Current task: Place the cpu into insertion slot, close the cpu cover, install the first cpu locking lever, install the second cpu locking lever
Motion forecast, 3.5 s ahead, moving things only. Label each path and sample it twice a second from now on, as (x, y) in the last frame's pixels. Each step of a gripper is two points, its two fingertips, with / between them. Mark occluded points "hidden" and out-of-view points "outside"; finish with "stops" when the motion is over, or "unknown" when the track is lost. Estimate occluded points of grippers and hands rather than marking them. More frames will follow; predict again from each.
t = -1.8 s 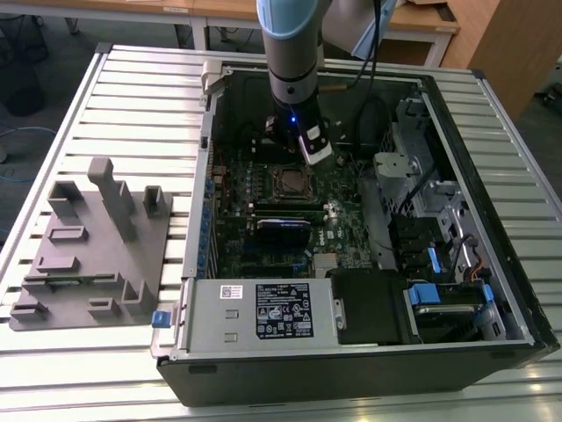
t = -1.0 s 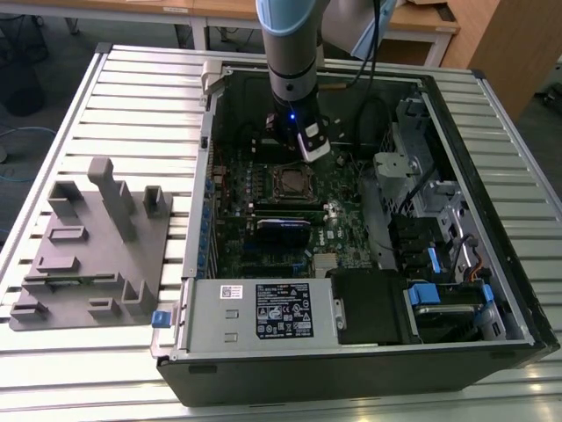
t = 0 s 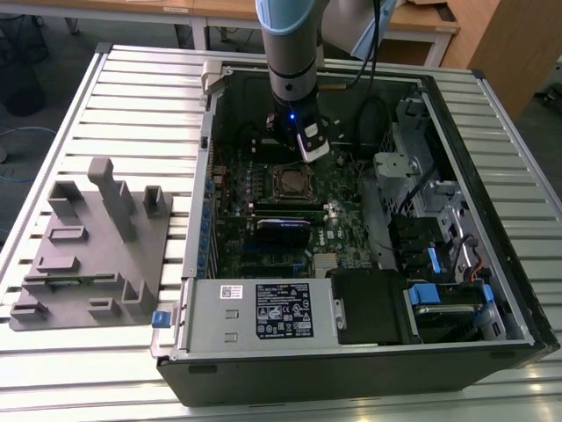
black robot gripper: (298, 160)/(303, 160) (297, 159)/(302, 159) (297, 157)/(302, 157) (296, 155)/(301, 155) (295, 154)/(301, 154) (295, 151)/(301, 151) (296, 147)/(301, 147) (296, 143)/(301, 143)

